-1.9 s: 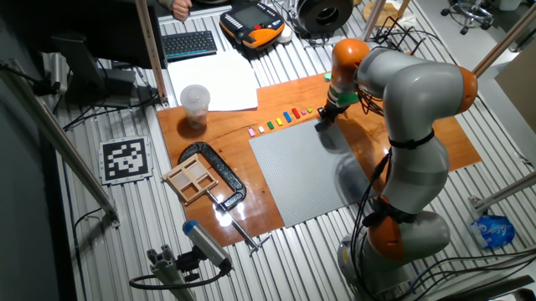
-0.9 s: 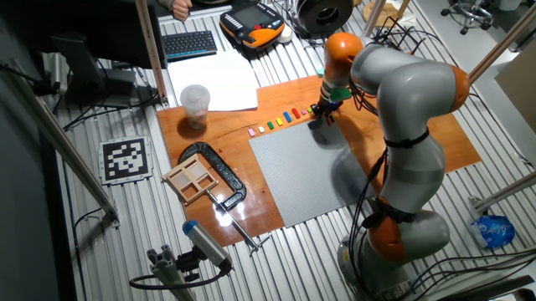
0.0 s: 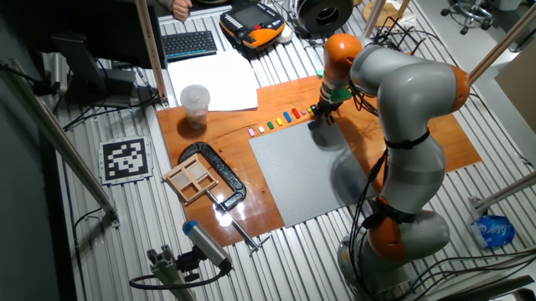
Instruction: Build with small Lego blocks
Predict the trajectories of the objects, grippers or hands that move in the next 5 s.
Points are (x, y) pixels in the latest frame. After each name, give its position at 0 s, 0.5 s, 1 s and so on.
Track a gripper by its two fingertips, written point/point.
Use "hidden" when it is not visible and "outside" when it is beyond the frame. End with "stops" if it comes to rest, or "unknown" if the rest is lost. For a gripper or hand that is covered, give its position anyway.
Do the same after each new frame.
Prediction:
gripper: (319, 119)/(325, 117) (316, 117)/(322, 115) (311, 116)/(317, 114) (310, 115)/(316, 113) (309, 114)/(315, 112) (308, 115)/(314, 112) (309, 114)/(312, 113) (310, 114)/(313, 113) (314, 116)/(317, 115) (319, 118)/(322, 117) (321, 121)/(324, 120)

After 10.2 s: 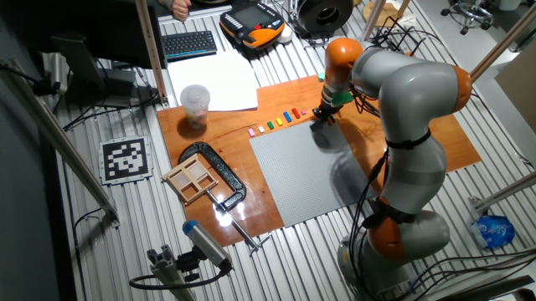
gripper: (322, 121)/(324, 120) (322, 120)/(322, 120) (322, 120)/(322, 120) (324, 122)/(324, 122) (323, 122)/(325, 121) (319, 119)/(321, 118) (312, 118)/(313, 117) (309, 117)/(312, 116) stops

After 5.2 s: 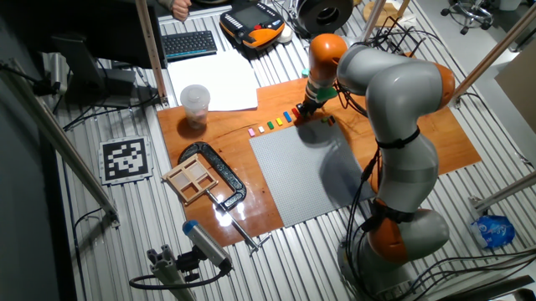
gripper: (304, 117)/(310, 115) (305, 116)/(306, 115) (304, 115)/(309, 113) (302, 114)/(308, 112) (303, 114)/(306, 113) (305, 114)/(308, 113) (310, 115)/(313, 114) (311, 116)/(314, 115) (311, 116)/(314, 115) (313, 118)/(317, 117) (317, 121)/(321, 120)

